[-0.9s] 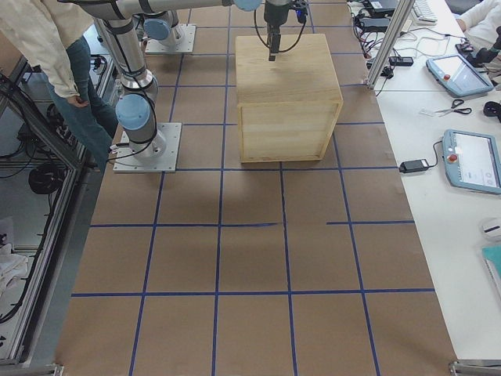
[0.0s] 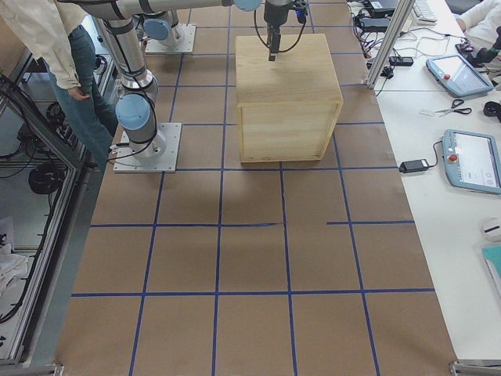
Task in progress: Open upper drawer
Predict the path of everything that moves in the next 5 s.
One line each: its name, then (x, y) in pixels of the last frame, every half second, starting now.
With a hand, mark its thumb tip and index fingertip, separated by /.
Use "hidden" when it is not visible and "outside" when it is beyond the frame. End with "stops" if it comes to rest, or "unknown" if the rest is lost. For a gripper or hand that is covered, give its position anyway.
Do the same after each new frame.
wooden upper drawer: hidden hidden hidden hidden hidden hidden (279, 42) (278, 39) (278, 33) (277, 30) (277, 29)
bystander's hand: (84, 93)/(89, 96) (83, 93)/(89, 95) (63, 114)/(68, 118) (33, 147)/(36, 152) outside outside outside outside outside outside outside

